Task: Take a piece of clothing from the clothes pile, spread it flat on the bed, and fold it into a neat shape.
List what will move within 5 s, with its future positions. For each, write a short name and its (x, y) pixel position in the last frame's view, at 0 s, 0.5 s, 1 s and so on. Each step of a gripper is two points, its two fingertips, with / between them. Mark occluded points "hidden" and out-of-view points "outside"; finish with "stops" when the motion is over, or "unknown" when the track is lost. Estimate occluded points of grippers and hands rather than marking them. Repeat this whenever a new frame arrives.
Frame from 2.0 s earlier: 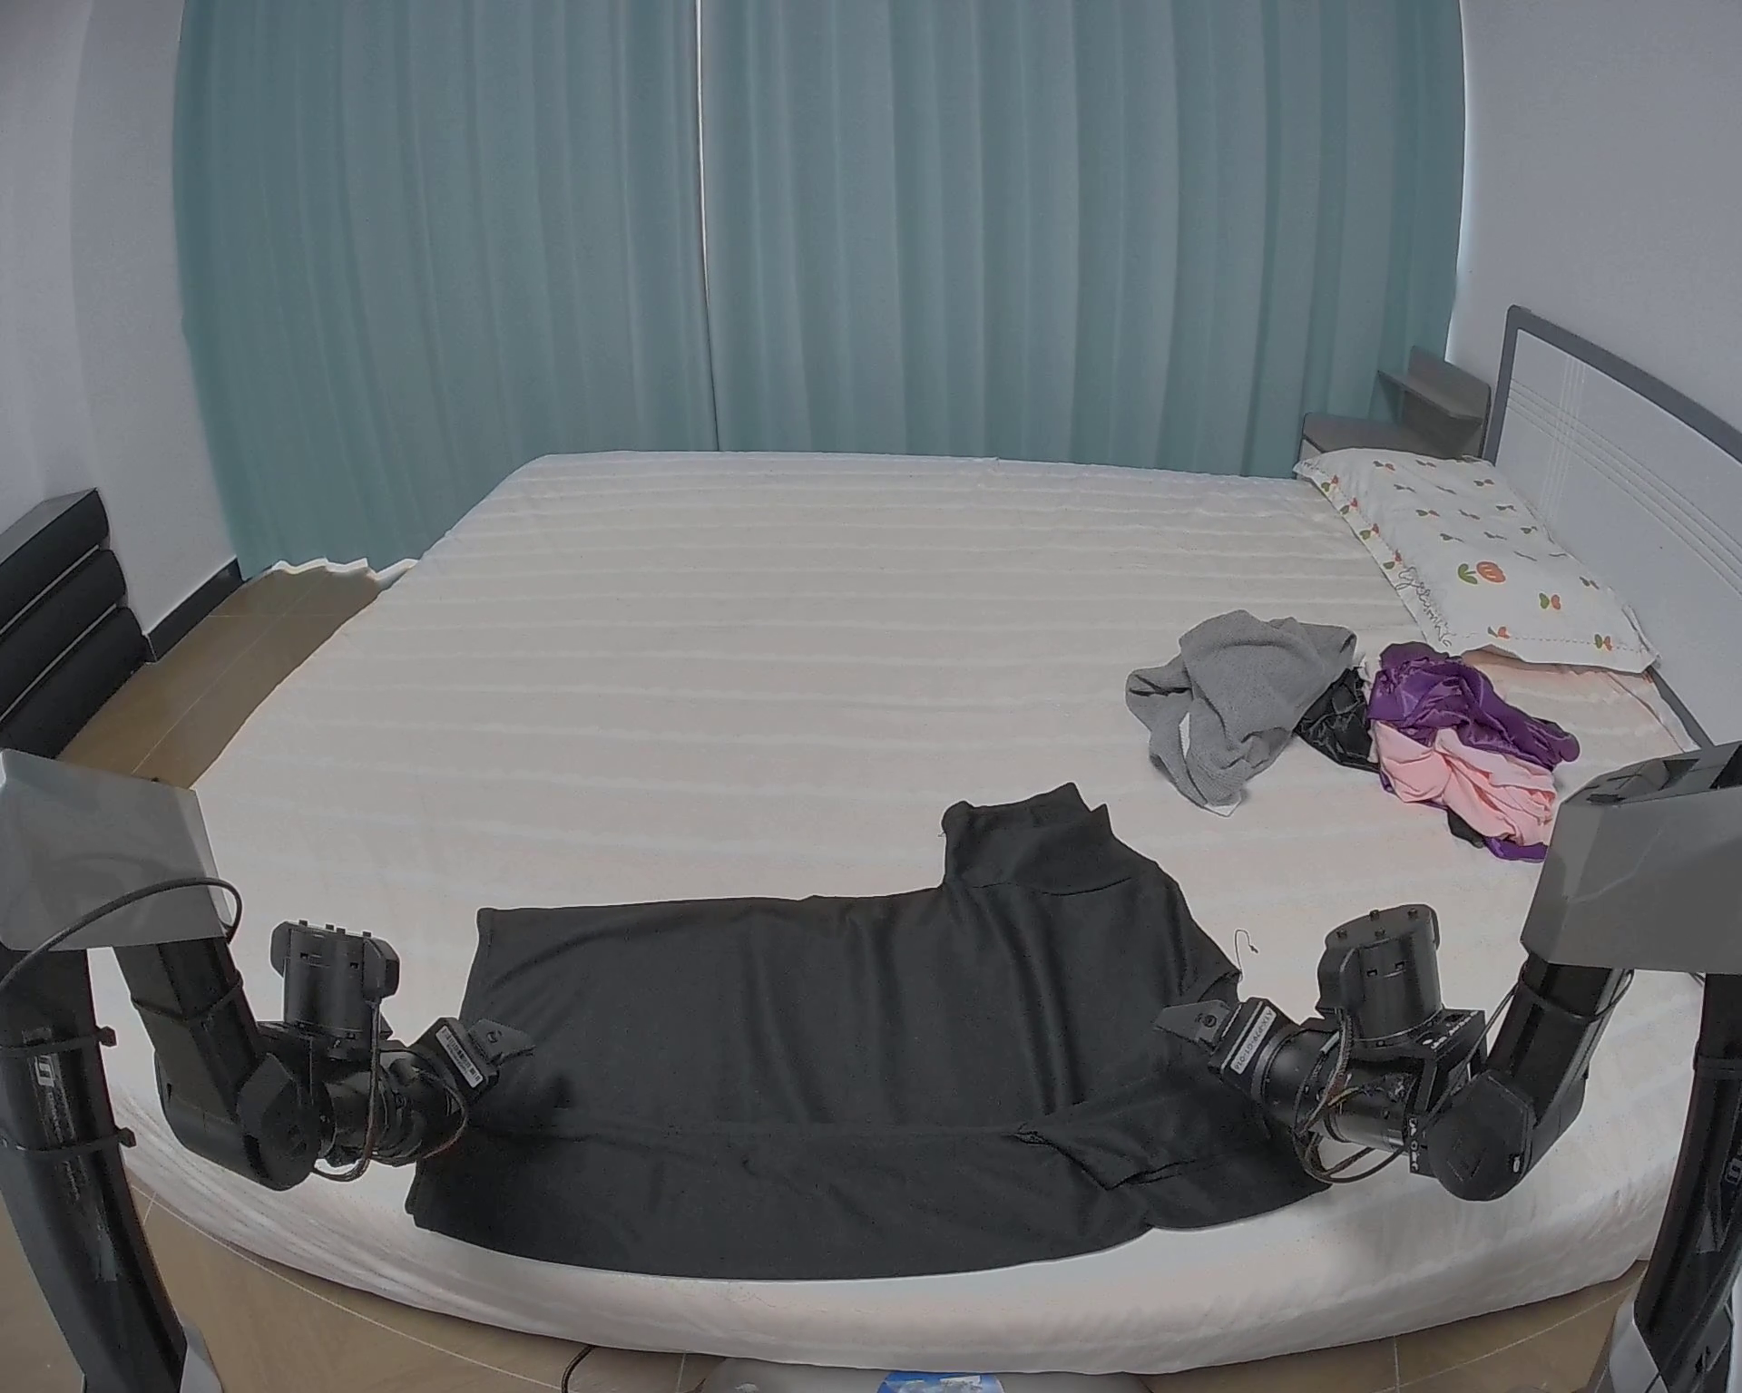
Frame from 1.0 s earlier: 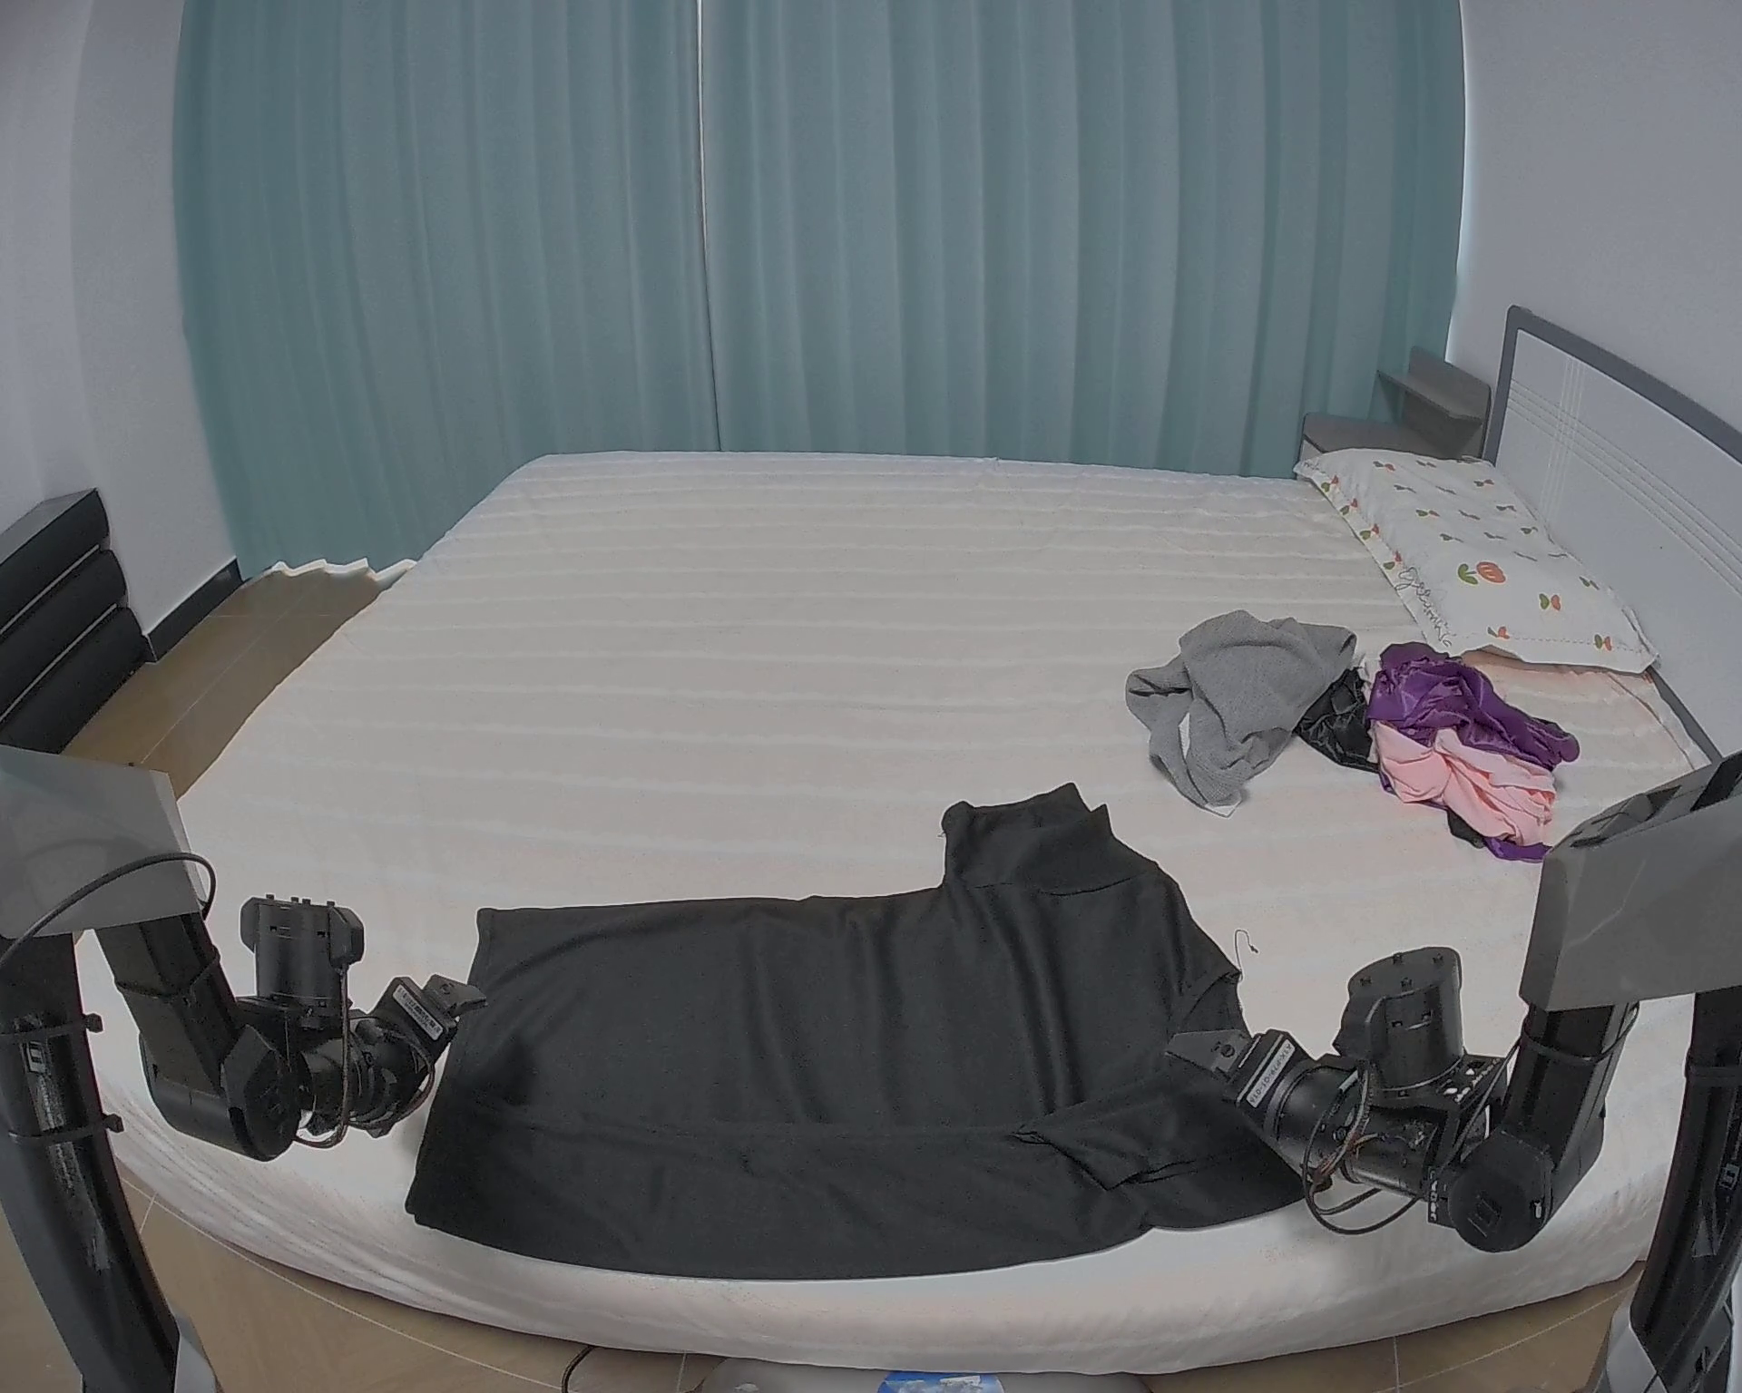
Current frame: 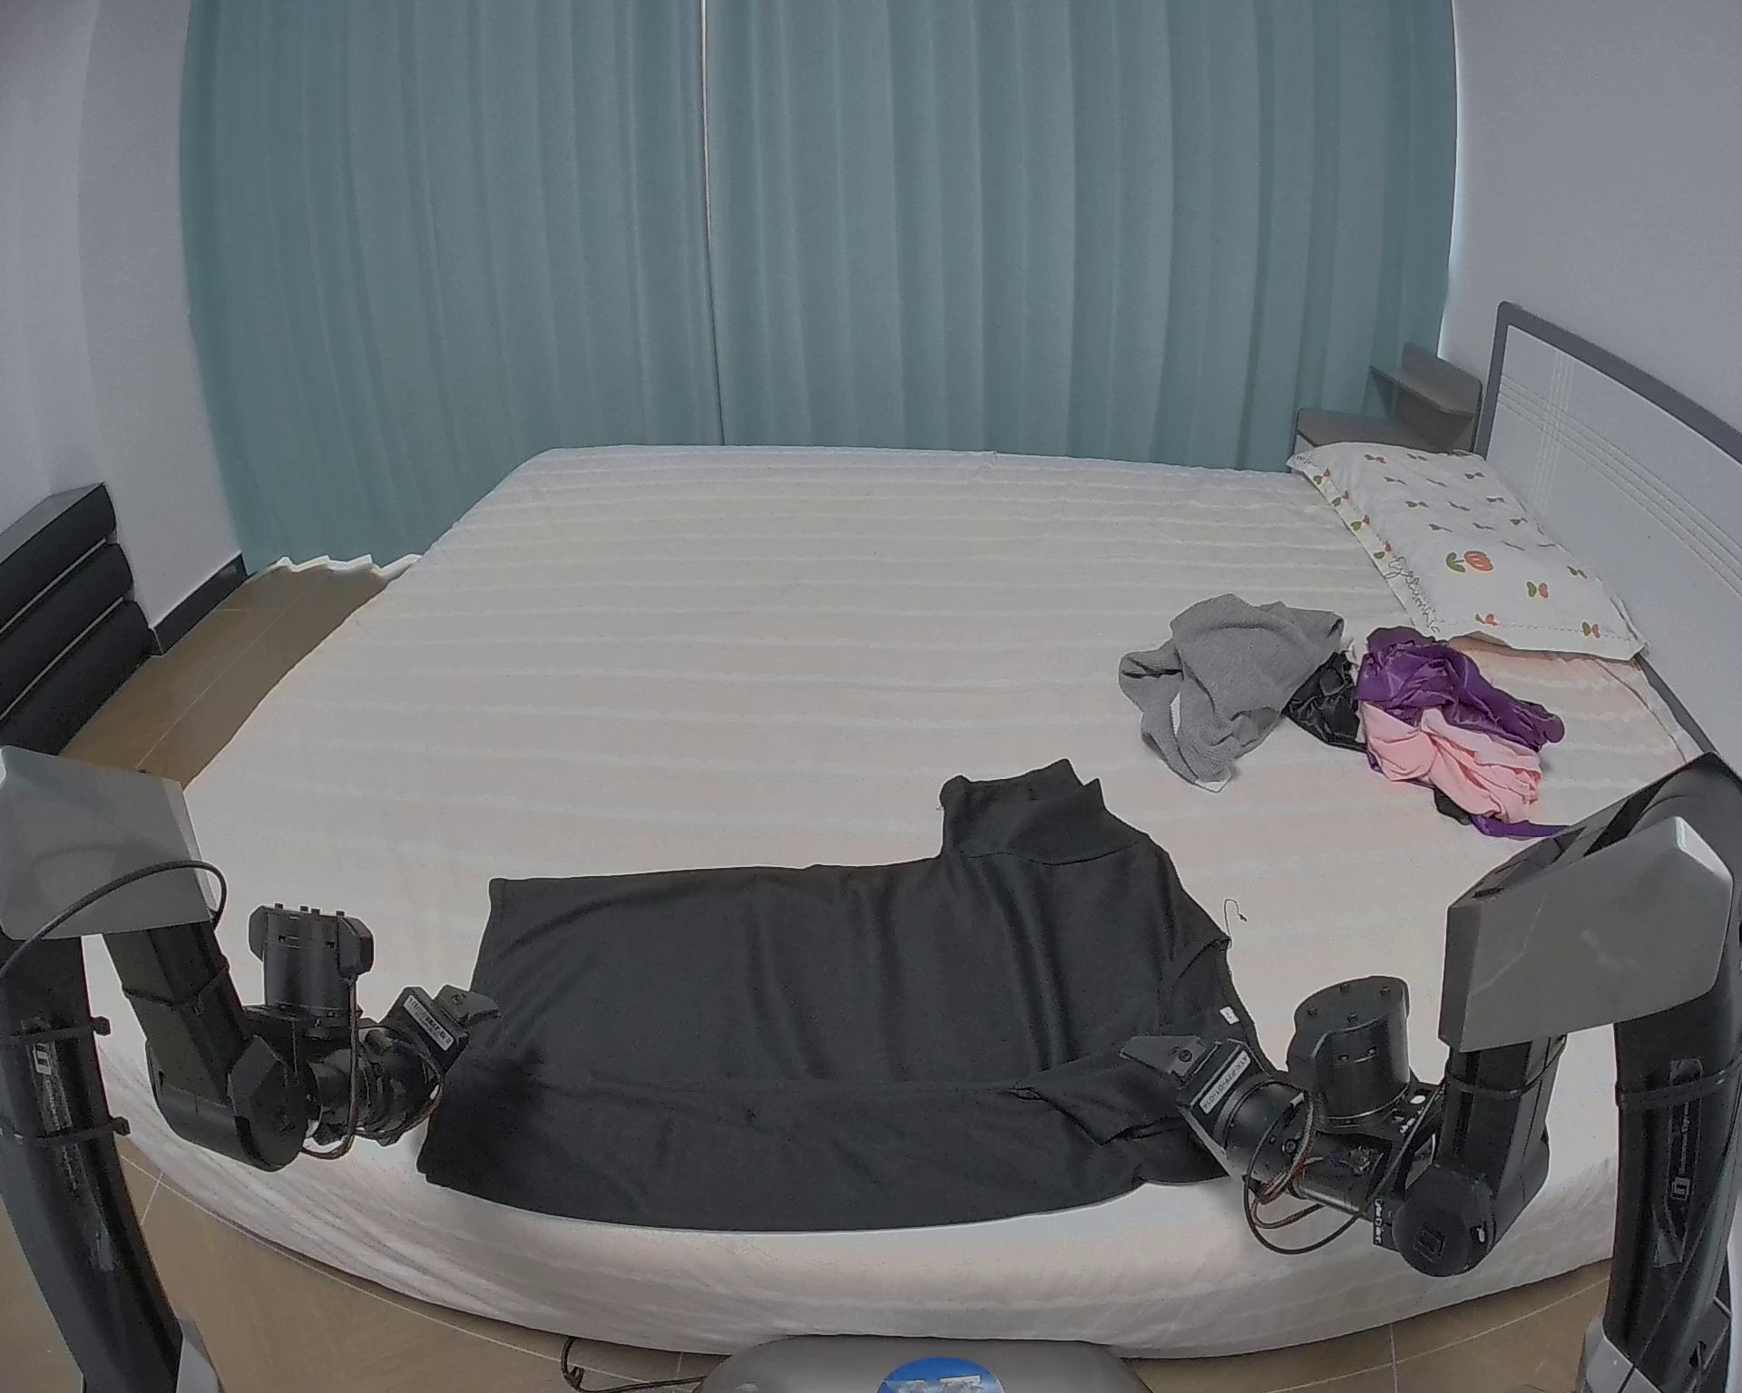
robot's right gripper: (1133, 1049)/(1197, 1131) (1122, 1069)/(1196, 1140) (1143, 1072)/(1180, 1108) (1172, 1078)/(1176, 1083) (1183, 1103)/(1188, 1107) (1154, 1106)/(1230, 1155) (1183, 1053)/(1264, 1111) (1186, 1071)/(1265, 1127) (1241, 1103)/(1246, 1106) (1229, 1084)/(1270, 1113) (1212, 1014)/(1287, 1077)

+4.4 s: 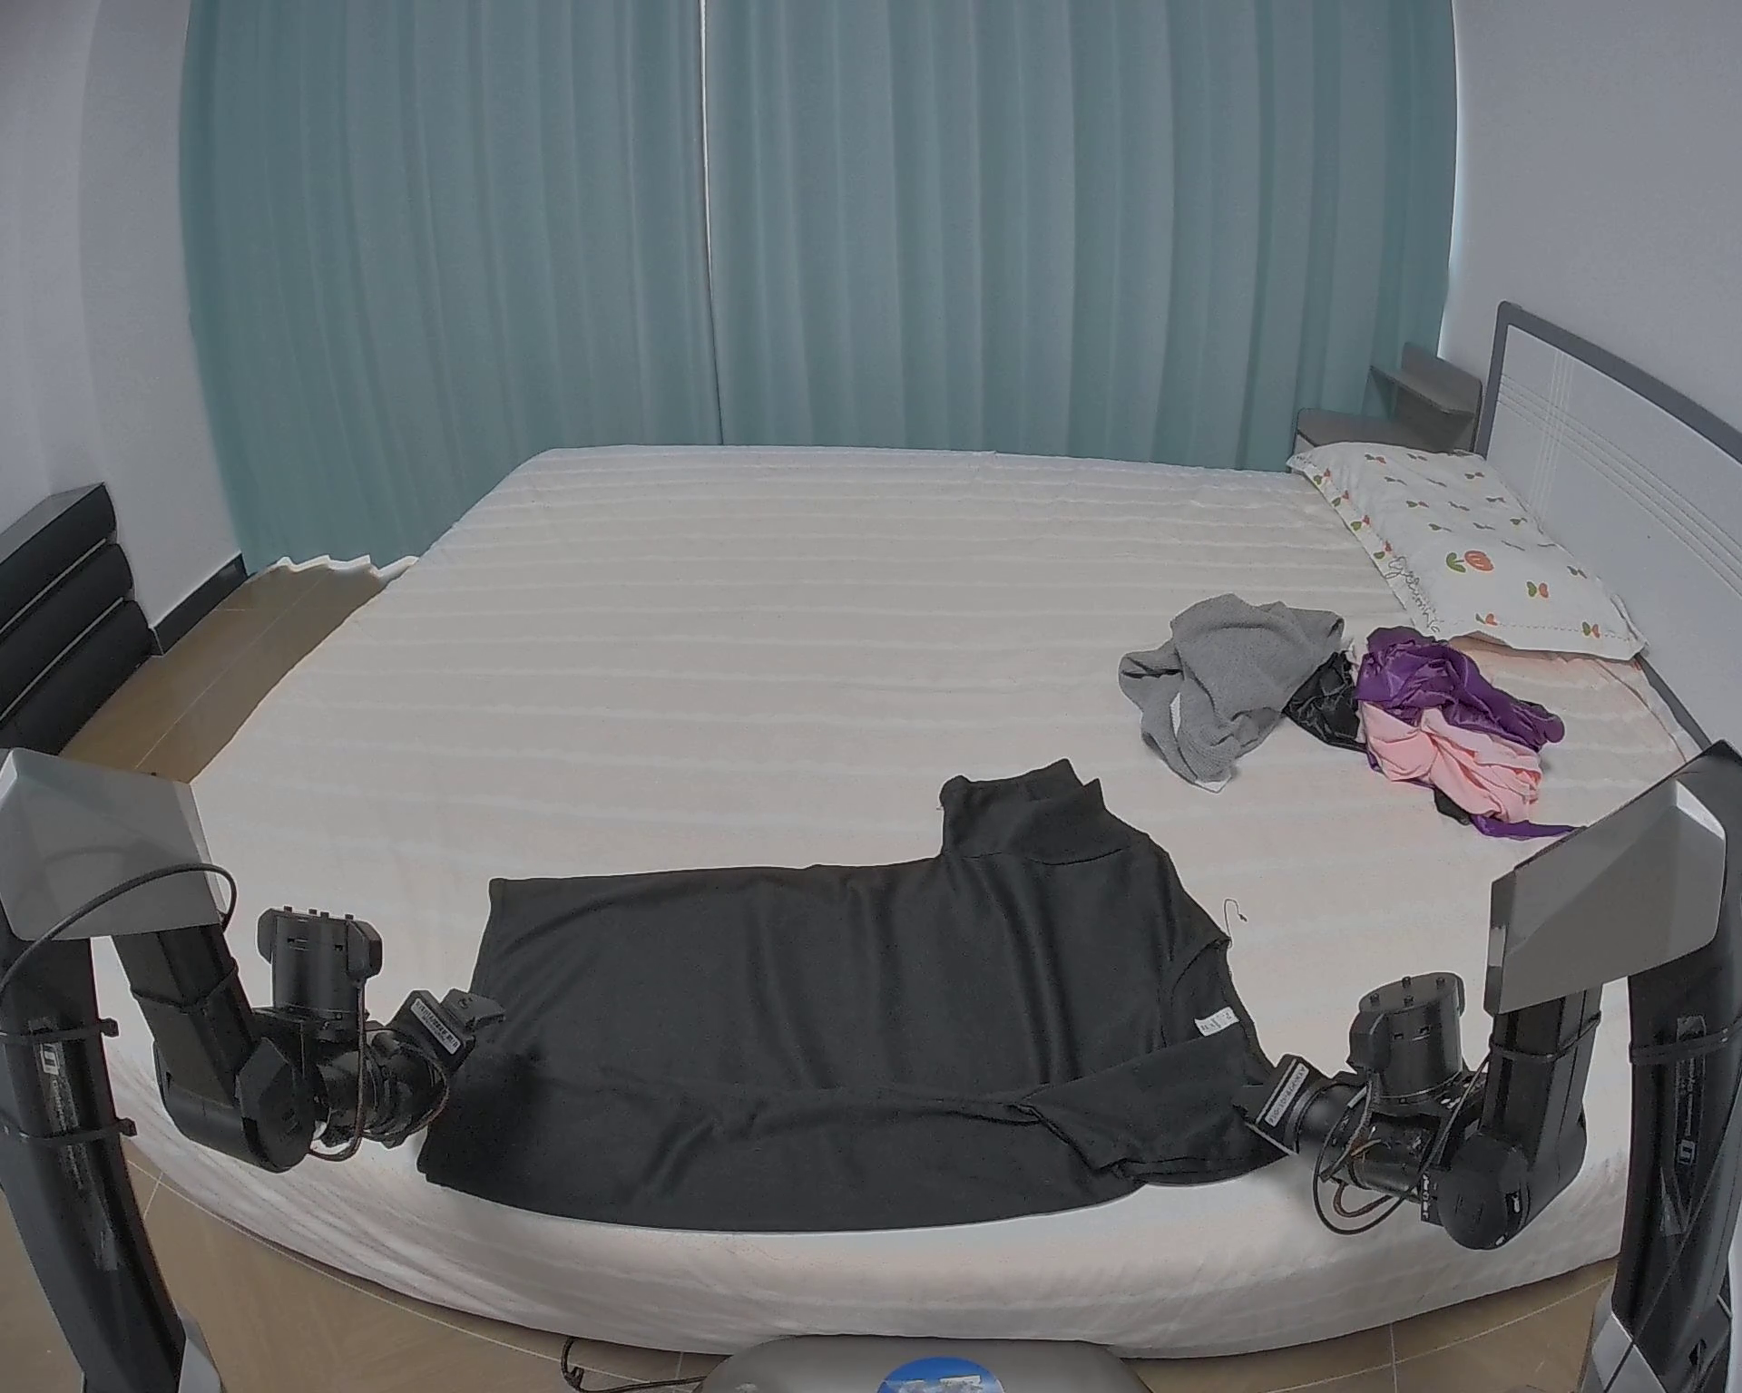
black T-shirt: (868, 1026) (869, 1047) (870, 1068) stops
robot's left gripper: (432, 1100)/(496, 1015) (424, 1083)/(486, 997) (427, 1099)/(492, 1015) (436, 1100)/(512, 1030) (475, 1104)/(482, 1100) (444, 1106)/(449, 1102) (437, 1102)/(442, 1098) (436, 1102)/(442, 1098) (436, 1101)/(442, 1097) (436, 1104)/(442, 1100) (422, 1114)/(428, 1110)
robot's right gripper: (1244, 1097)/(1258, 1107) (1212, 1019)/(1287, 1082) (1218, 1010)/(1293, 1074) (1227, 1007)/(1304, 1070) (1230, 1005)/(1307, 1067) (1229, 1007)/(1307, 1067) (1175, 1075)/(1269, 1083) (1188, 1094)/(1273, 1089) (1177, 1103)/(1257, 1098) (1222, 1105)/(1226, 1105) (1255, 1092)/(1260, 1092)

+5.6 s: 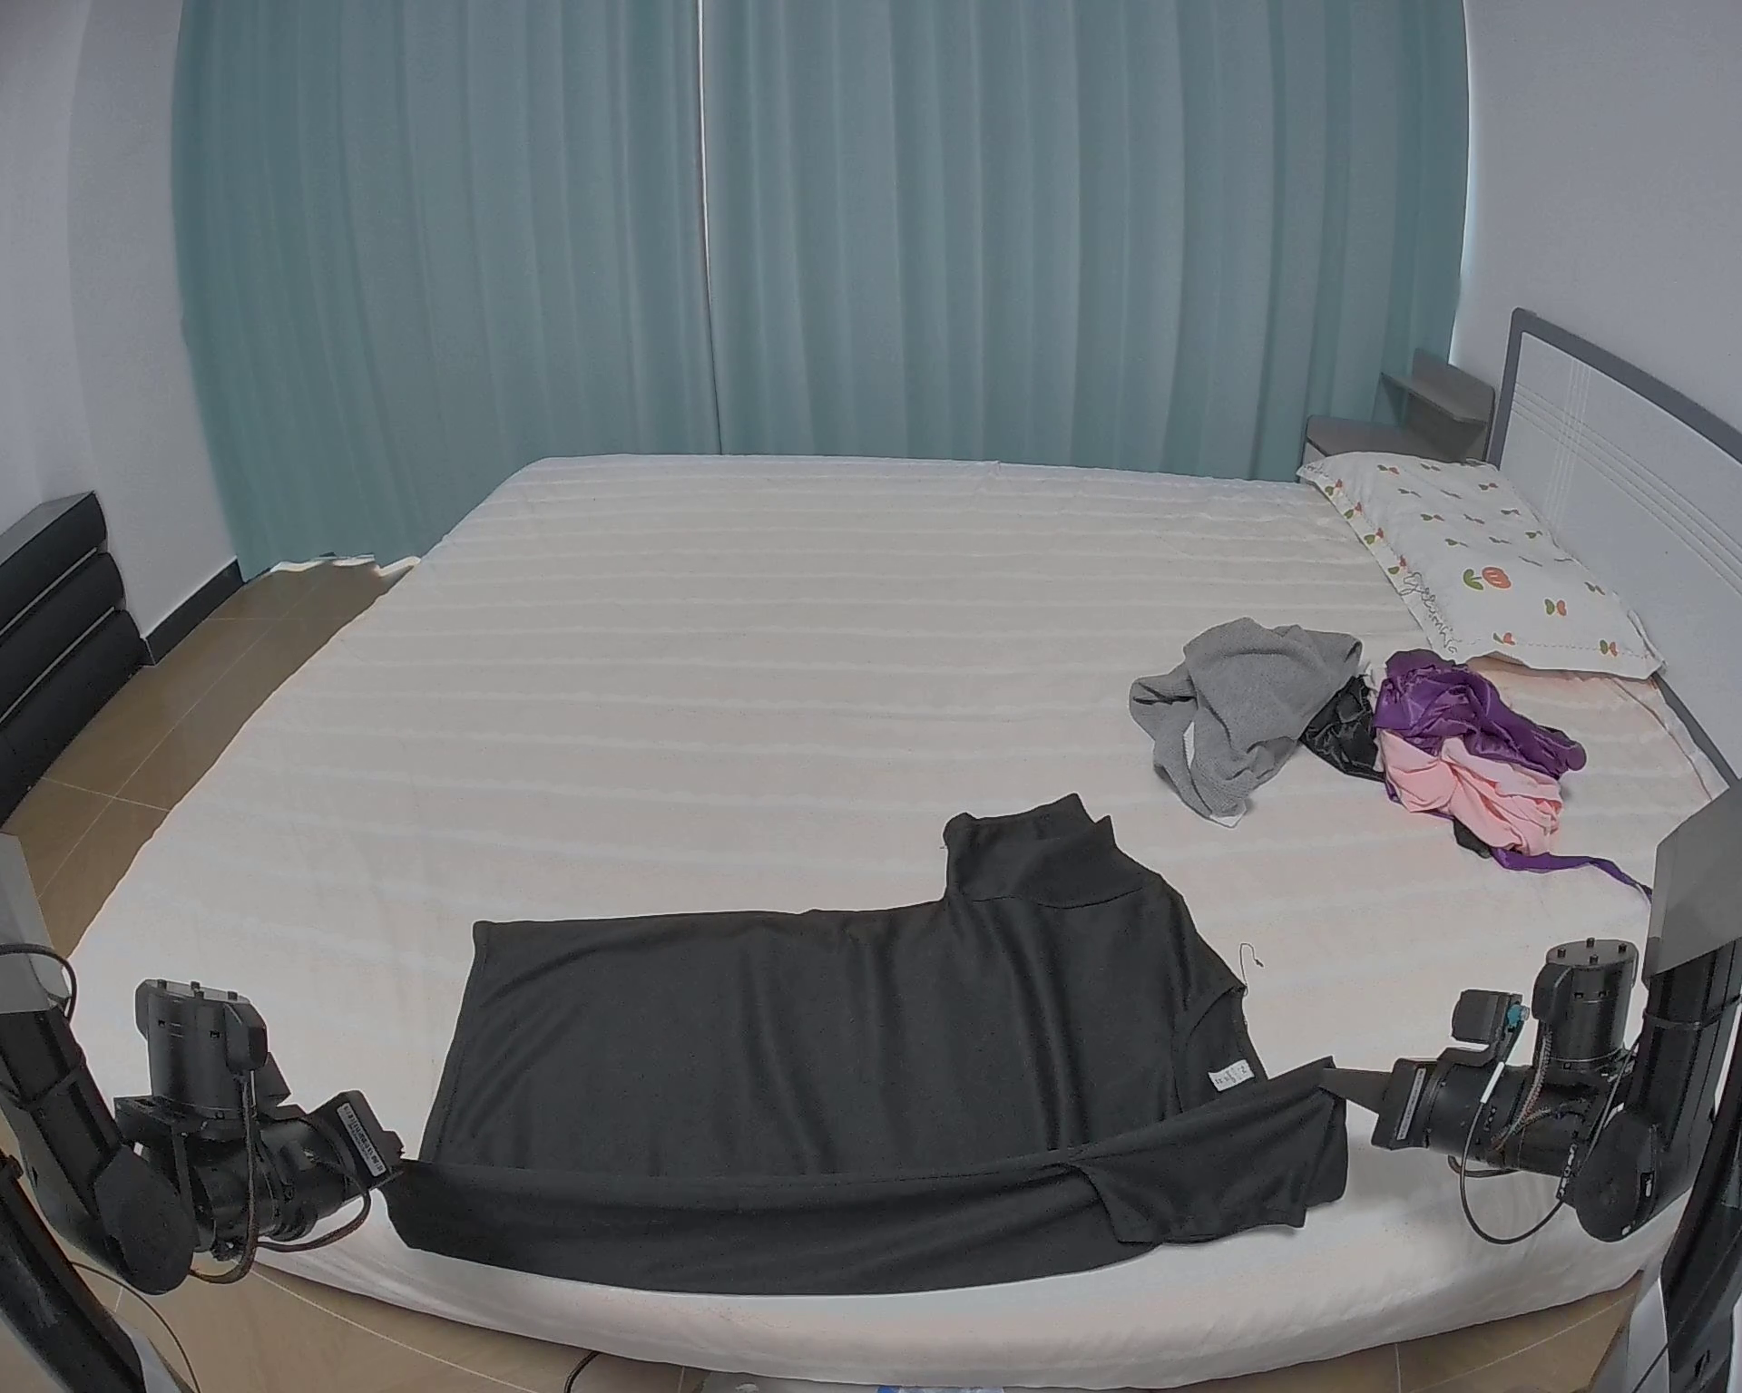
robot's left gripper: (391, 1148)/(396, 1145) (373, 1177)/(379, 1174) (362, 1216)/(368, 1213) (380, 1184)/(385, 1181) (412, 1146)/(418, 1142) (425, 1134)/(431, 1130) (404, 1153)/(468, 1114) (387, 1133)/(471, 1069) (406, 978)/(480, 904) (465, 928)/(534, 860) (482, 934)/(532, 887)
robot's right gripper: (1327, 1078)/(1331, 1078) (1325, 1106)/(1329, 1106) (1336, 1109)/(1340, 1109) (1327, 1062)/(1331, 1062) (1287, 1040)/(1291, 1040) (1259, 1034)/(1264, 1034) (1229, 1051)/(1270, 1050) (1219, 971)/(1294, 987) (1215, 907)/(1283, 943) (1207, 914)/(1273, 954) (1198, 923)/(1264, 962)

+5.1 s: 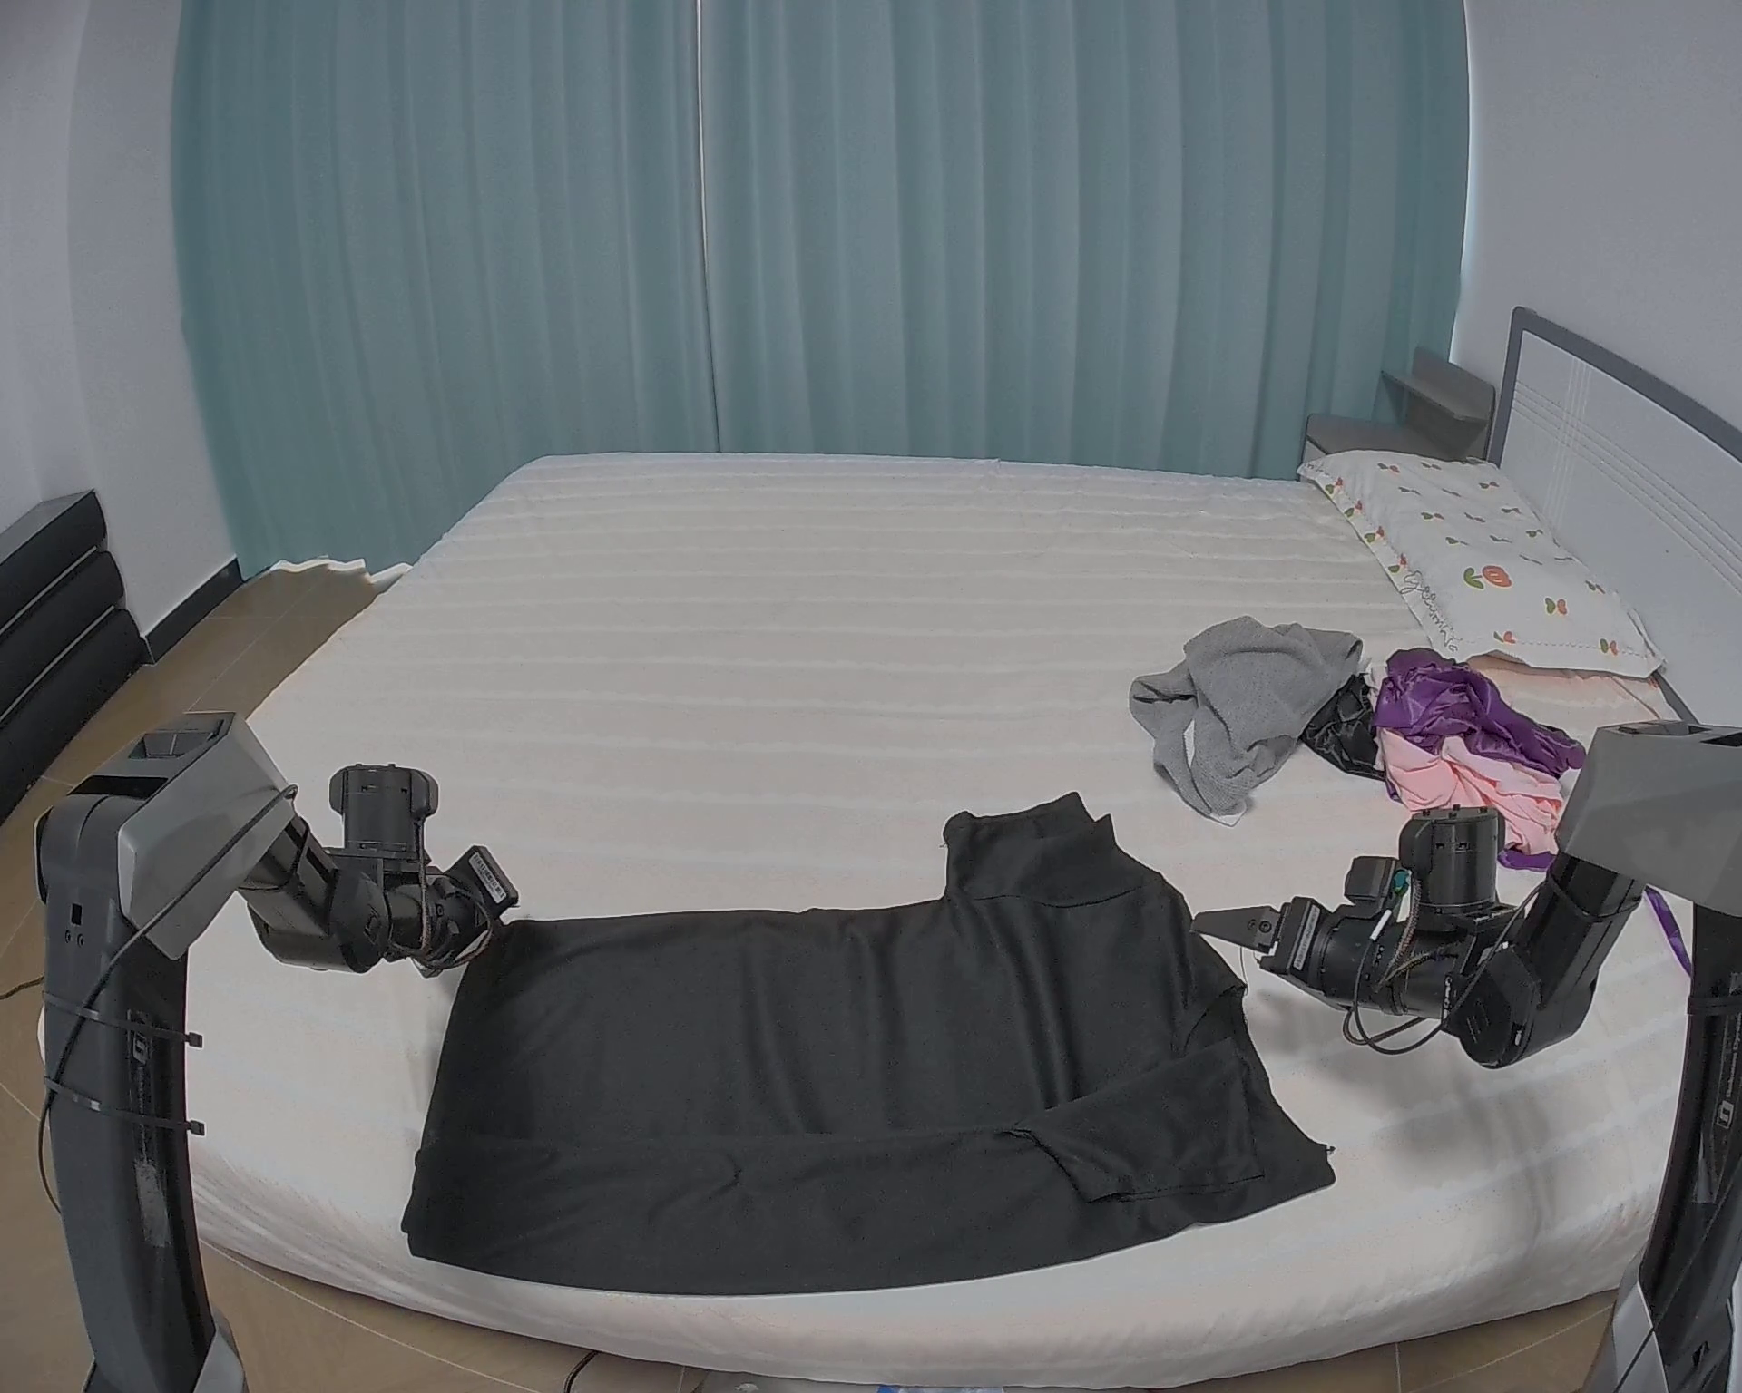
black T-shirt: (871, 1075) (871, 1075) (871, 1075) (871, 1075) (871, 1075) (871, 1075) (871, 1075) (869, 1073) (861, 1064) (852, 1053) (846, 1048)
robot's left gripper: (492, 921)/(514, 900) (490, 915)/(494, 911) (484, 914)/(487, 910) (483, 915)/(486, 911) (483, 915)/(486, 911) (483, 915)/(486, 911) (482, 913)/(486, 909) (480, 907)/(483, 903) (454, 881)/(458, 876) (432, 871)/(435, 867) (419, 858)/(422, 853)
robot's right gripper: (1197, 925)/(1263, 964) (1163, 896)/(1238, 936) (1121, 851)/(1203, 891) (1161, 894)/(1172, 900) (1182, 921)/(1187, 923) (1133, 860)/(1213, 898) (1109, 853)/(1175, 886) (1148, 858)/(1152, 860) (1169, 805)/(1173, 807) (1178, 786)/(1182, 789) (1182, 805)/(1186, 807)

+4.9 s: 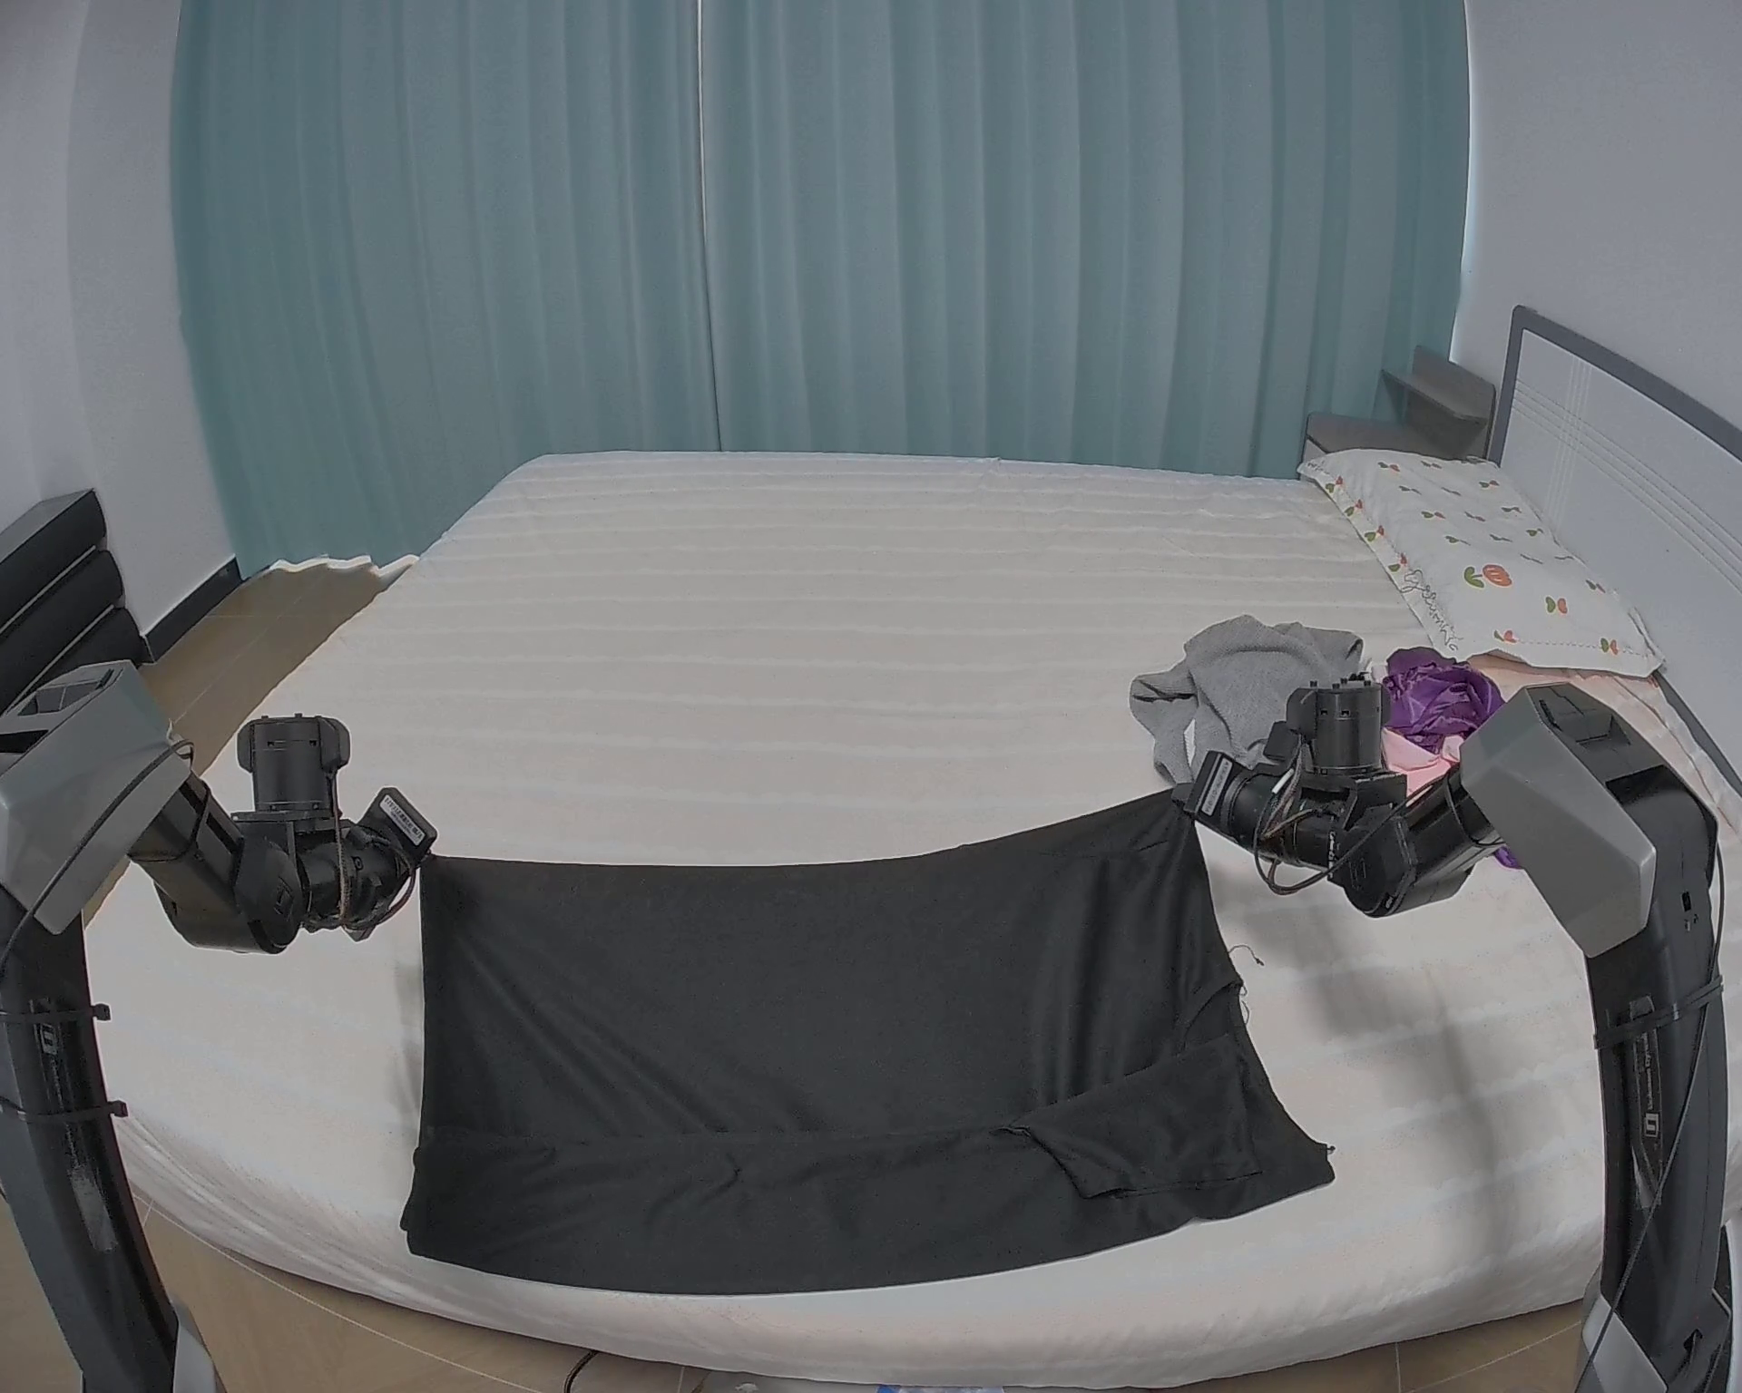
black T-shirt: (846, 1048) (846, 1048) (848, 1051) (849, 1056) (850, 1075) (853, 1102) (855, 1120) stops
robot's left gripper: (421, 859)/(425, 854) (415, 853)/(418, 848) (417, 858)/(420, 853) (420, 878)/(423, 873) (412, 907)/(415, 903) (408, 973)/(412, 969) (420, 1047)/(424, 1043) (427, 1074)/(431, 1070) (416, 1077)/(420, 1073) (418, 1142)/(443, 1126) (387, 1105)/(467, 1039)
robot's right gripper: (1183, 795)/(1187, 797) (1186, 797)/(1190, 799) (1188, 783)/(1192, 785) (1189, 805)/(1193, 807) (1201, 843)/(1206, 845) (1217, 873)/(1221, 875) (1229, 950)/(1233, 951) (1247, 960)/(1251, 961) (1254, 978)/(1258, 979) (1242, 1027)/(1255, 1028) (1204, 950)/(1281, 980)

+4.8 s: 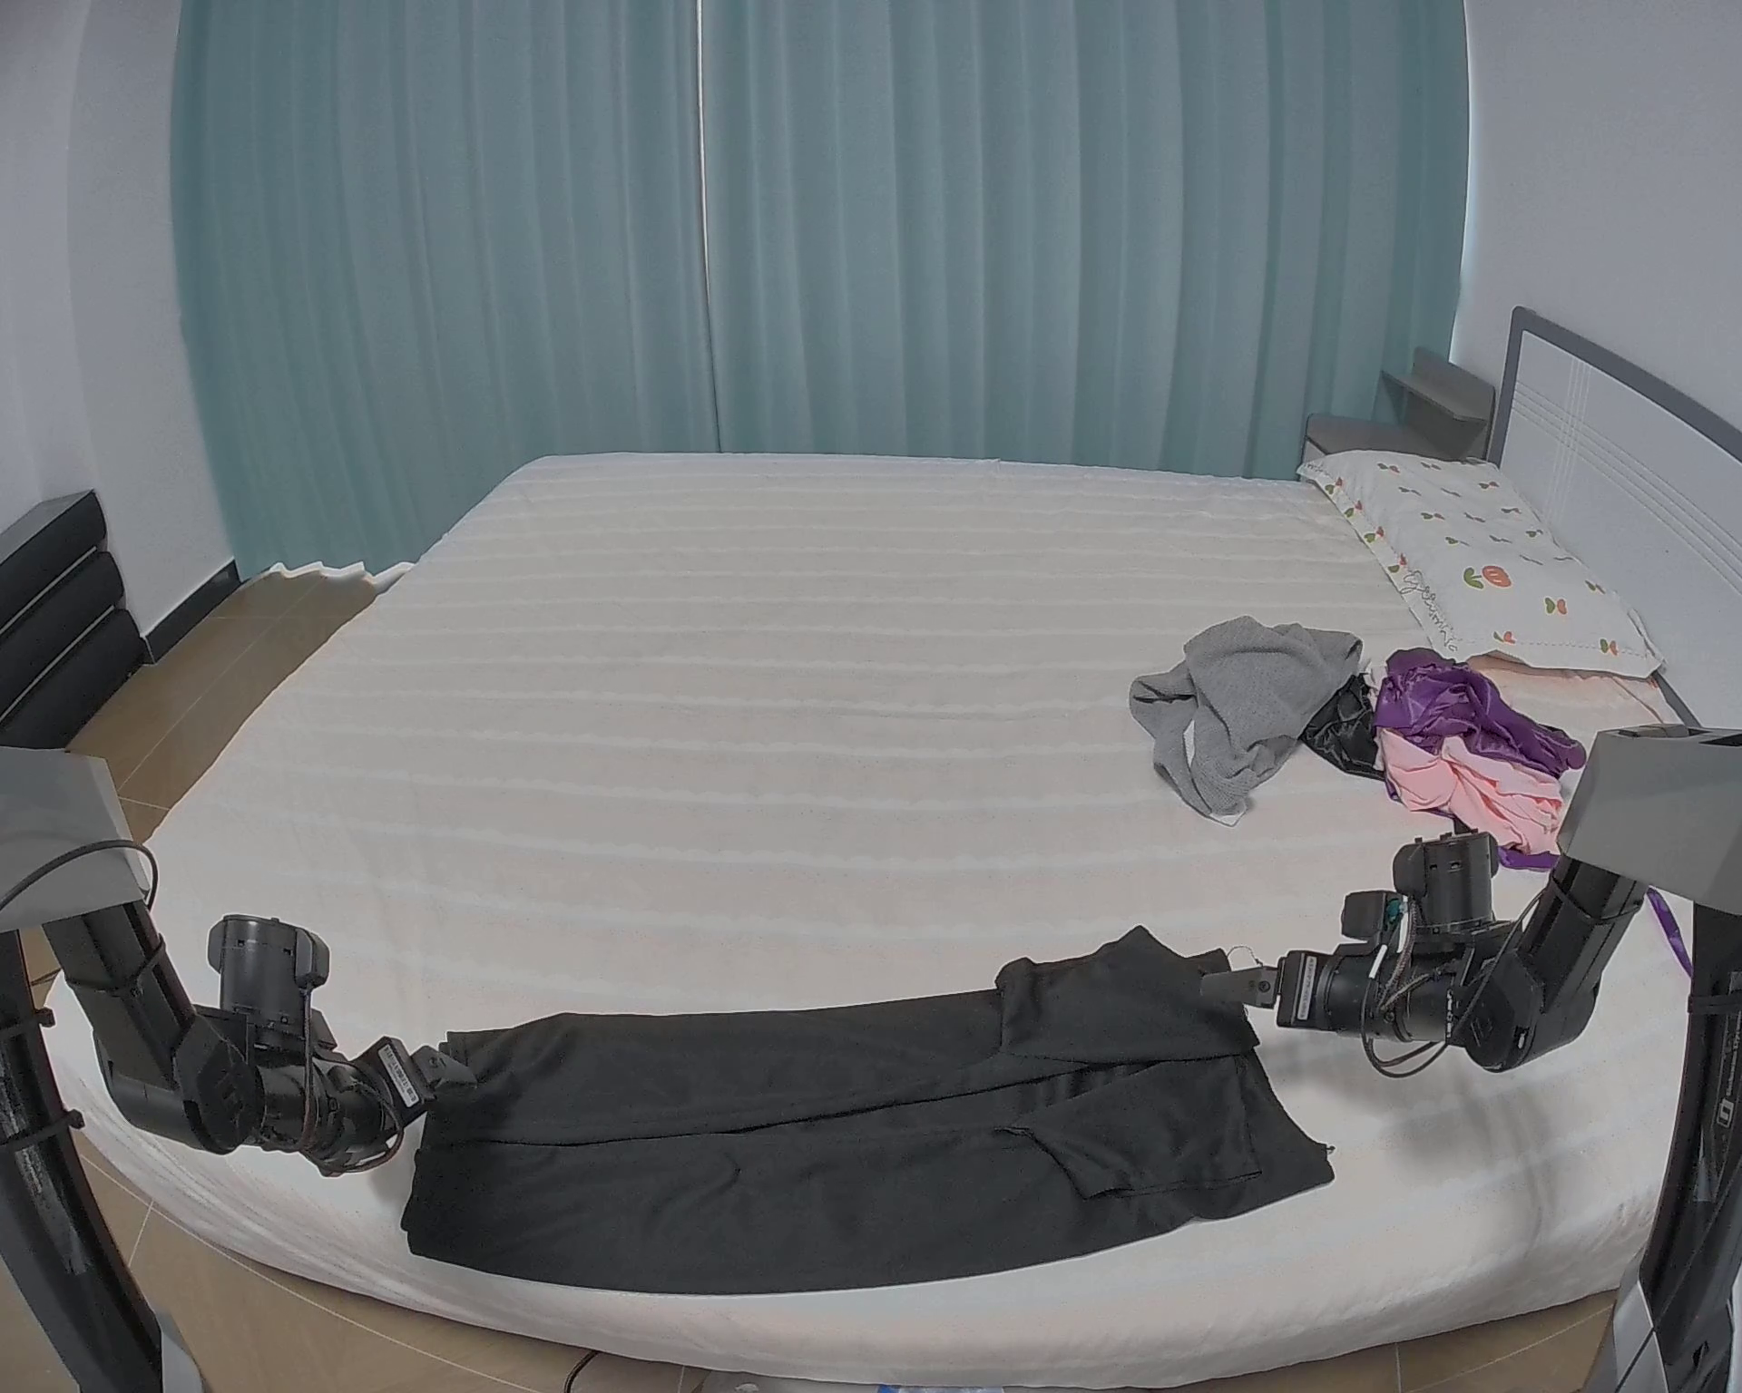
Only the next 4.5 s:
robot's left gripper: (386, 1146)/(470, 1085) (409, 1061)/(487, 993) (446, 1024)/(475, 1001) (434, 1010)/(438, 1006) (435, 1042)/(483, 992) (455, 1031)/(481, 1008) (437, 1020)/(441, 1016) (419, 1006)/(422, 1002) (431, 992)/(434, 988) (450, 980)/(453, 975)
robot's right gripper: (1207, 987)/(1287, 999) (1197, 932)/(1271, 969) (1189, 918)/(1258, 961) (1182, 918)/(1250, 961) (1181, 920)/(1250, 963) (1177, 917)/(1246, 959) (1181, 905)/(1249, 955) (1189, 904)/(1262, 953) (1158, 920)/(1238, 967) (1195, 951)/(1212, 962)

